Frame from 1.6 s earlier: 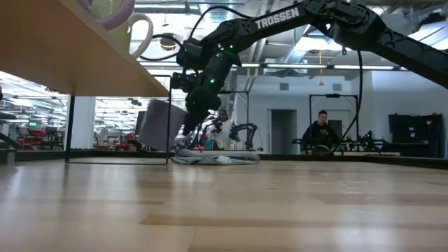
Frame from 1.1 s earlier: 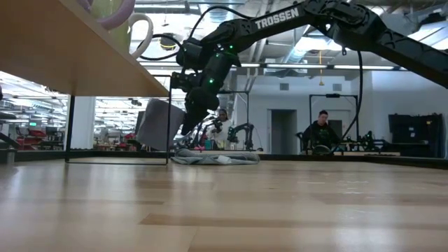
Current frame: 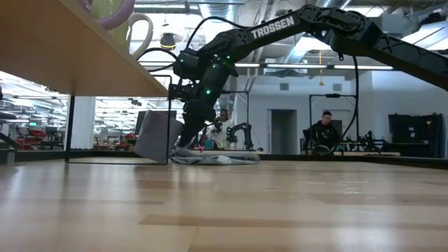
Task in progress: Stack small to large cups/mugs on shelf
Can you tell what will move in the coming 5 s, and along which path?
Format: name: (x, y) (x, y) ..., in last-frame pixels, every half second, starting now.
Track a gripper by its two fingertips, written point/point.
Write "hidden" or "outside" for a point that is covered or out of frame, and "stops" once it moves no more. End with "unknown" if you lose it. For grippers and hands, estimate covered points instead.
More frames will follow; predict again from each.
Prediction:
gray mug: (158, 137) (155, 138) (151, 140) (150, 141) (150, 141) (157, 141) (155, 141) (151, 141) stops
right gripper: (179, 147)/(181, 145) (178, 146)/(181, 145) (177, 146)/(180, 144) (177, 146)/(180, 144) (175, 143)/(177, 142) (178, 142)/(180, 141) (173, 140)/(176, 138) (167, 138)/(170, 137) (163, 135)/(167, 134) (163, 134)/(169, 134) (165, 130)/(173, 130)

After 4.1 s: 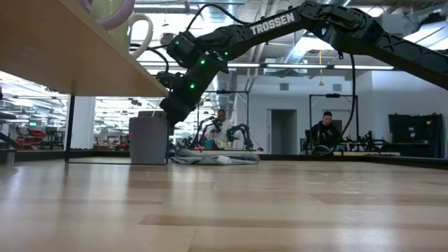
right gripper: (162, 134)/(166, 134) (163, 134)/(169, 134) (166, 126)/(174, 126) (193, 90)/(195, 91) (234, 19)/(239, 21) outside outside (330, 53)/(333, 55) (328, 78)/(330, 81) (329, 82)/(332, 85) (330, 85)/(334, 89)

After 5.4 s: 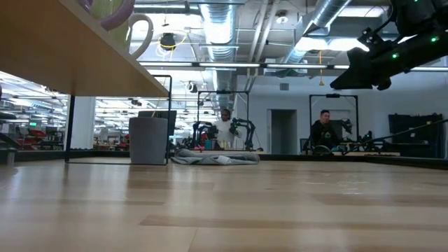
right gripper: (330, 85)/(334, 89) (332, 88)/(337, 92) (334, 90)/(338, 94) (335, 92)/(339, 95) (338, 93)/(342, 96) stops
left gripper: outside outside outside (132, 82)/(142, 83) (130, 83)/(143, 85) (130, 82)/(147, 83) (130, 81)/(150, 83) (119, 82)/(142, 83) (119, 84)/(143, 85) (120, 85)/(146, 86) (121, 89)/(147, 89)

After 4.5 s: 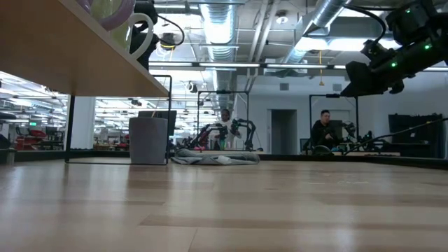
left gripper: (120, 85)/(146, 86) (121, 89)/(147, 89) (121, 92)/(148, 91) (124, 107)/(149, 105) (125, 114)/(150, 112) (127, 120)/(150, 120) (124, 123)/(148, 123) (121, 126)/(145, 126) (122, 129)/(143, 128) (124, 131)/(141, 129) (126, 136)/(143, 134)

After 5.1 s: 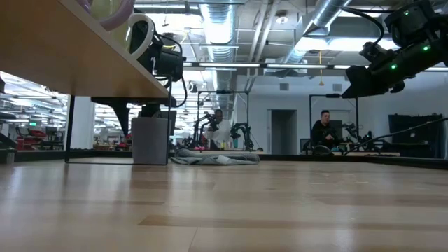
gray mug: (150, 141) (152, 141) (153, 141) (154, 141) (156, 127) (160, 91) (164, 55) (167, 33) hidden hidden hidden
right gripper: (342, 96)/(345, 98) (342, 96)/(345, 98) (342, 96)/(345, 98) (342, 96)/(345, 98) (342, 96)/(345, 98) (342, 96)/(345, 98) (342, 96)/(345, 98) (342, 97)/(345, 99) (342, 98)/(345, 100) (342, 103)/(345, 105) (341, 112)/(345, 114)
left gripper: (127, 137)/(143, 135) (131, 137)/(141, 136) (134, 137)/(140, 137) (135, 137)/(140, 137) (137, 123)/(142, 122) (141, 87)/(146, 86) (145, 50)/(151, 49) (148, 29)/(153, 27) outside outside outside

